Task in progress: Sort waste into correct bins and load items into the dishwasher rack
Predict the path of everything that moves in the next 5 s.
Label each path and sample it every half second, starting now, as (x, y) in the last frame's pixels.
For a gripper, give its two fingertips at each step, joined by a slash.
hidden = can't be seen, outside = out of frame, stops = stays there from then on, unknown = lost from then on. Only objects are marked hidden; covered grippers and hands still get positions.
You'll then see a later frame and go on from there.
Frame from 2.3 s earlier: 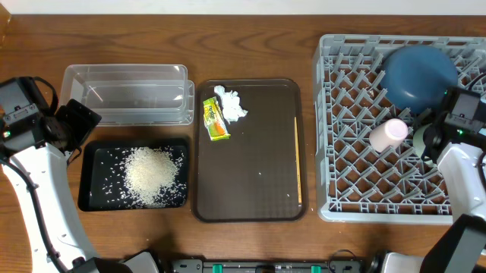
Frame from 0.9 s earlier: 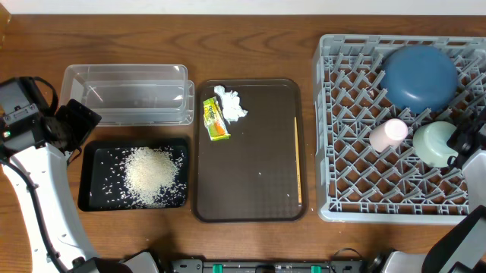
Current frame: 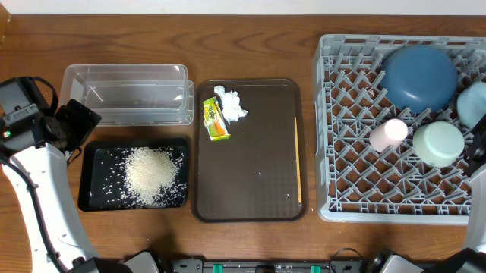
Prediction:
light blue cup: (474, 105) (477, 100) (478, 99) (476, 106) hidden (480, 109) (481, 109) hidden (482, 112) (482, 108) (480, 103)
robot's right gripper: outside outside (479, 80)/outside (453, 110)/(483, 120) (464, 111)/(483, 118) (482, 98)/outside (475, 100)/outside (475, 102)/outside (480, 106)/(480, 106) outside outside

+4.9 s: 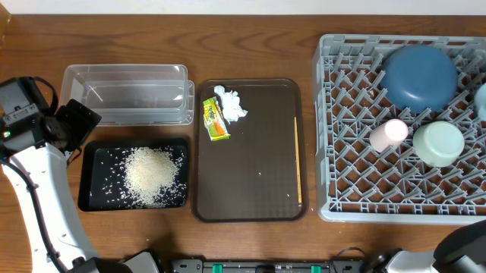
light blue cup: (481, 102) (478, 106) (473, 108) (476, 114) (476, 118) (474, 127) (474, 128) (474, 129) (475, 135) (476, 140) (476, 140)
robot's right gripper: outside outside (478, 108)/(478, 108) outside outside outside outside outside outside outside outside

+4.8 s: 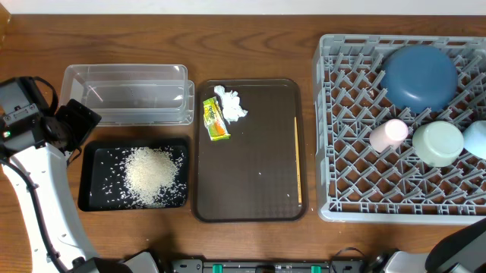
robot's right gripper: outside outside outside outside (457, 30)/(484, 34) (286, 79)/(310, 77) (242, 130)/(280, 120) (232, 152)/(267, 146) (256, 148)/(291, 144) (262, 143)/(296, 141) (264, 149)/(298, 148)

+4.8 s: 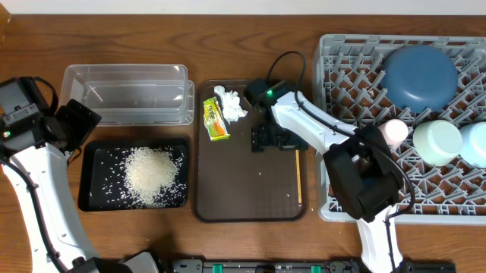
wooden chopstick: (298, 160) (295, 160) (285, 160) (276, 158) (323, 97) (350, 74) (331, 100) (332, 106) stops
robot's right gripper: (264, 149)/(298, 149) (262, 149)/(292, 148) (275, 149)/(280, 149) (273, 144)/(273, 144) (328, 78)/(328, 78) (349, 61)/(349, 61) (327, 75)/(348, 76) (311, 76)/(339, 77) (215, 90)/(250, 80) (230, 97)/(267, 88) (384, 72)/(431, 85)

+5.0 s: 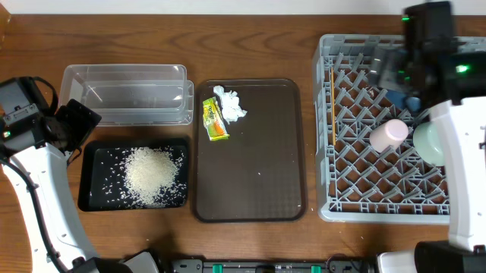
robot's left gripper: (66, 150)/(90, 118) (66, 150)/(90, 118) (99, 160)/(117, 126) (172, 137)/(193, 116) (213, 110)/(250, 109) (221, 111)/(254, 110) (219, 93)/(252, 92) (222, 99)/(252, 98) (228, 108)/(256, 109) (237, 115)/(246, 115) (248, 95)/(249, 95)
robot's right gripper: (384, 72)/(431, 85) (406, 77)/(453, 95) stops

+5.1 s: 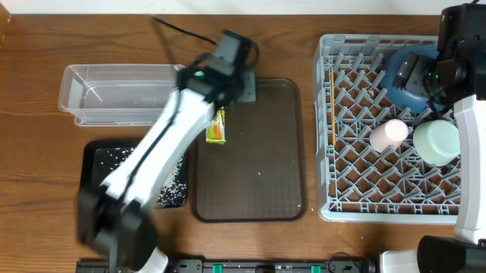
robot's left gripper: (243, 83)/(244, 83) (151, 68)/(152, 68) (141, 96)/(164, 80) (185, 92)/(219, 84) (206, 125)/(239, 124) (211, 133)/(241, 136) (223, 134)/(229, 135) (226, 126)/(227, 126) (176, 80)/(177, 80) (134, 84)/(138, 74) (146, 87)/(156, 65)

